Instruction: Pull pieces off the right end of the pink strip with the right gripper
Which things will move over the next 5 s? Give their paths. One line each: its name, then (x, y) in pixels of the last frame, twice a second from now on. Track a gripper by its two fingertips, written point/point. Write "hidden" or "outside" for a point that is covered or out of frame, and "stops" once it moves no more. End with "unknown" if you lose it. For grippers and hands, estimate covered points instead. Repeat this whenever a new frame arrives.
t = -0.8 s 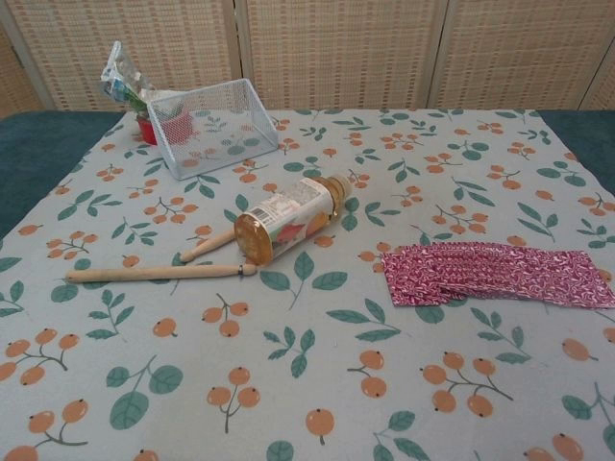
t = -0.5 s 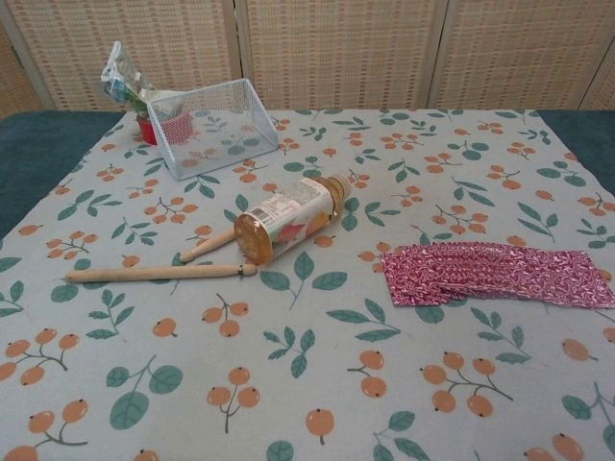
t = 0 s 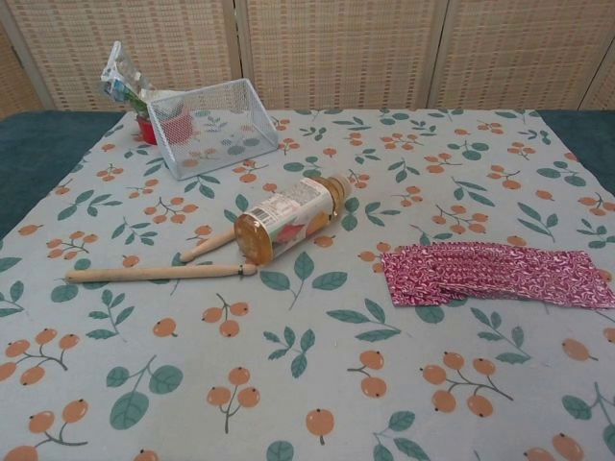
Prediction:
pink patterned playing card: (578, 279) (578, 279) (578, 279) (579, 279) (581, 282) (581, 282) (581, 282) (593, 273) (606, 263) (613, 257) (613, 257)
orange-tipped gripper: outside (608, 238)/(613, 243) (596, 253)/(609, 262) (586, 265)/(603, 277) (584, 264)/(594, 275) (588, 261)/(596, 272) (578, 271)/(592, 284) (593, 263)/(603, 275) (603, 258)/(609, 269) outside outside

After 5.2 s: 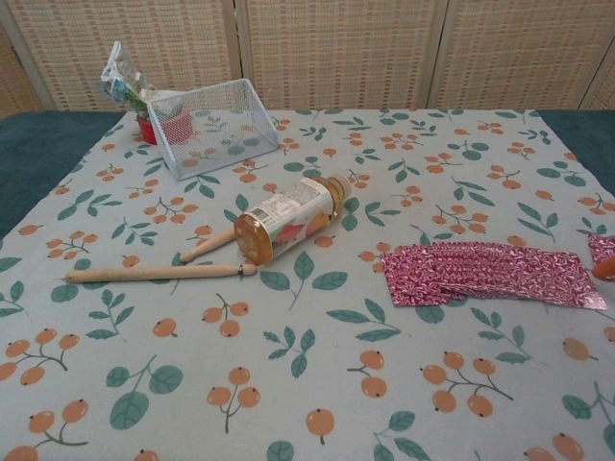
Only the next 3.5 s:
pink patterned playing card: (569, 279) (569, 279) (569, 279) (573, 286) (598, 294) hidden hidden hidden
orange-tipped gripper: (593, 273)/(605, 278) (587, 278)/(598, 281) (580, 279)/(590, 284) (585, 287)/(598, 295) (608, 305)/(613, 312) outside outside outside

